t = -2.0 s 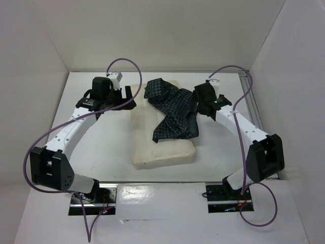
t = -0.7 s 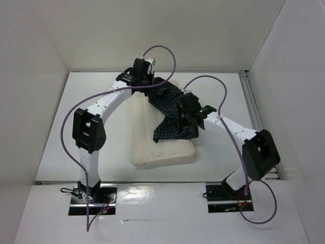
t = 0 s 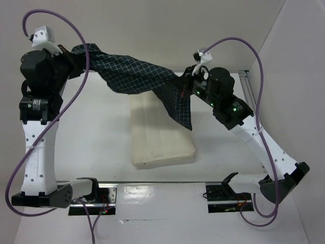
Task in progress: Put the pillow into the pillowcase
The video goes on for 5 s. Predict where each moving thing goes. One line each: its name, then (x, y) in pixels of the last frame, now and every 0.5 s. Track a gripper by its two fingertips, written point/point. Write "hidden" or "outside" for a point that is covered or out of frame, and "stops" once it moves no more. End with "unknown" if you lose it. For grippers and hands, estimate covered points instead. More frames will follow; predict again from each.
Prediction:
cream pillow: (160, 125) (160, 125) (160, 125) (160, 125) (160, 125) (177, 119) (195, 113) (207, 114) (214, 123) (219, 130) (219, 130)
dark plaid pillowcase: (146, 80) (130, 93) (115, 117) (111, 123) (110, 124) (112, 125) (115, 126) (117, 127) (116, 125) stops
robot's left gripper: (83, 57)/(83, 57) (87, 61)/(87, 61) (59, 74)/(72, 63) (84, 81)/(96, 76) (106, 123)/(117, 119) (111, 118)/(121, 115) (100, 127)/(114, 124) (109, 131)/(109, 131) (115, 106)/(115, 106) (112, 115)/(112, 115) (107, 116)/(107, 116)
robot's right gripper: (172, 80)/(172, 80) (147, 87)/(147, 87) (100, 129)/(108, 117) (169, 94)/(186, 93) (172, 126)/(185, 126) (205, 111)/(208, 111) (171, 105)/(187, 103) (184, 108)/(184, 108) (190, 128)/(206, 127) (150, 124)/(164, 122) (152, 118)/(169, 114)

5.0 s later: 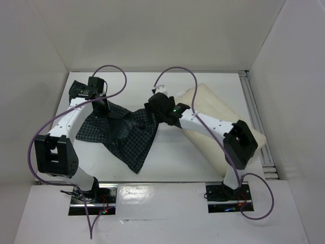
cream pillow: (219, 130) (218, 129) (204, 133) (180, 142) (175, 146) (175, 146) (175, 145) (175, 145) (178, 144) (196, 140) (186, 139)
dark plaid pillowcase: (114, 127) (114, 127) (114, 127) (113, 126) (113, 126) (113, 126) (114, 124) (115, 123) (115, 122) (122, 119) (120, 119)
robot's left gripper: (107, 116)/(107, 116) (110, 113)/(110, 113) (110, 112)/(110, 112) (107, 112)/(107, 112) (107, 116)/(107, 116) (109, 116)/(109, 116) (123, 112)/(123, 112) (124, 109)/(124, 109) (120, 109)/(120, 109) (134, 110)/(134, 110) (127, 109)/(127, 109)
robot's right gripper: (152, 118)/(169, 114) (178, 113)/(188, 111) (183, 115)/(183, 115) (145, 146)/(145, 146) (133, 137)/(144, 123) (138, 128)/(149, 119) (156, 121)/(156, 121) (148, 121)/(160, 112) (157, 120)/(157, 120) (177, 111)/(177, 111) (158, 116)/(158, 116)

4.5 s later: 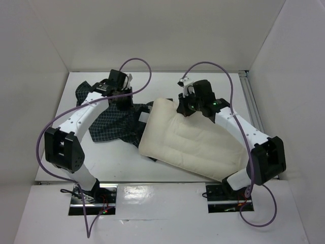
cream pillow: (197, 140) (187, 139) (177, 137) (173, 136) (175, 133) (176, 131) (176, 131) (176, 131) (176, 131) (173, 126) (170, 120)
dark plaid pillowcase: (122, 119) (120, 119) (118, 119) (117, 117) (119, 114) (120, 111) (120, 110) (120, 110) (120, 110) (118, 109) (116, 109)
robot's left gripper: (134, 110)/(134, 110) (127, 109)/(127, 109) (125, 115)/(125, 115) (123, 125)/(123, 125) (120, 109)/(132, 107) (110, 126)/(113, 125) (123, 132)/(133, 129) (122, 126)/(130, 123) (122, 118)/(122, 118) (120, 117)/(120, 117) (119, 121)/(119, 121)
robot's right gripper: (177, 111)/(177, 111) (158, 116)/(158, 116) (150, 120)/(150, 120) (157, 107)/(157, 107) (160, 99)/(167, 101) (152, 106)/(167, 100) (149, 138)/(162, 126) (143, 144)/(154, 129) (146, 146)/(153, 136) (152, 127)/(152, 127) (149, 116)/(149, 116)

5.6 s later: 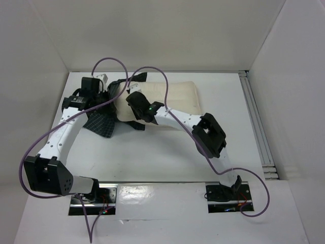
cream pillow: (158, 105) (159, 104) (166, 107) (165, 110) (165, 114) (166, 115) (168, 116) (171, 118) (174, 119) stops
dark plaid pillowcase: (106, 105) (105, 106) (106, 111) (105, 114) (104, 117) (105, 118) (108, 116) (113, 110) (119, 105) (123, 105) (123, 104)
robot's left gripper: (115, 109)/(115, 109) (109, 109)/(123, 106) (116, 95)/(126, 92) (118, 96)/(126, 95) (116, 97)/(126, 95) (118, 100)/(119, 100) (132, 88)/(132, 88) (137, 95)/(148, 96) (110, 102)/(110, 102) (125, 125)/(127, 124) (118, 122)/(121, 121)
robot's right gripper: (140, 112)/(140, 112) (140, 114)/(140, 114) (144, 121)/(144, 121) (143, 126)/(143, 126) (143, 128)/(143, 128) (143, 128)/(143, 128) (144, 134)/(144, 134) (145, 127)/(145, 127) (149, 123)/(149, 123) stops

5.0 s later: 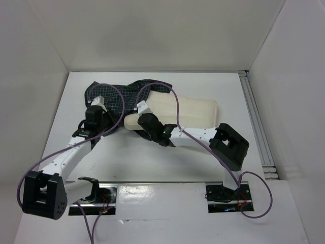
cream pillow: (175, 119) (175, 119) (176, 119) (176, 119) (175, 117) (176, 116) (179, 116) (180, 116) (179, 115) (179, 113) (172, 112)
dark plaid pillowcase: (123, 104) (123, 104) (124, 104) (124, 103) (123, 101) (123, 99) (123, 101) (123, 101) (123, 101) (123, 100) (116, 102)
robot's left gripper: (118, 122)/(121, 120) (119, 123)/(124, 121) (120, 120)/(128, 117) (125, 114)/(125, 114) (122, 115)/(122, 115) (122, 118)/(122, 118) (122, 114)/(130, 111) (126, 114)/(132, 112) (130, 112)/(130, 112) (126, 113)/(126, 113) (128, 116)/(128, 116)
robot's right gripper: (149, 123)/(149, 123) (149, 123)/(149, 123) (150, 123)/(150, 123) (150, 123)/(150, 123) (148, 112)/(148, 112) (149, 115)/(149, 115) (155, 118)/(155, 118) (155, 118)/(155, 118) (155, 116)/(155, 116) (155, 111)/(155, 111) (146, 114)/(146, 114)

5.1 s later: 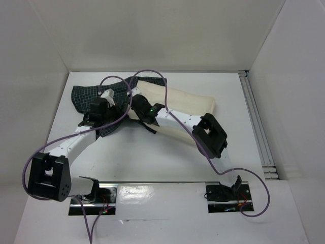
dark plaid pillowcase: (114, 102) (113, 105) (113, 105) (113, 105) (113, 105) (115, 109) (116, 113) stops
robot's left gripper: (128, 116)/(128, 116) (123, 117)/(133, 114) (121, 98)/(128, 95) (126, 104)/(133, 102) (128, 104)/(128, 104) (143, 103)/(143, 103) (138, 112)/(144, 111) (133, 86)/(139, 84) (131, 84)/(139, 83) (134, 88)/(138, 88) (138, 88)/(138, 88)
robot's right gripper: (146, 114)/(146, 114) (146, 116)/(146, 116) (145, 118)/(145, 118) (146, 118)/(146, 118) (146, 118)/(146, 118) (147, 119)/(147, 119) (144, 125)/(153, 120) (159, 98)/(177, 96) (199, 95)/(214, 101) (194, 100)/(207, 106) (195, 103)/(199, 104)

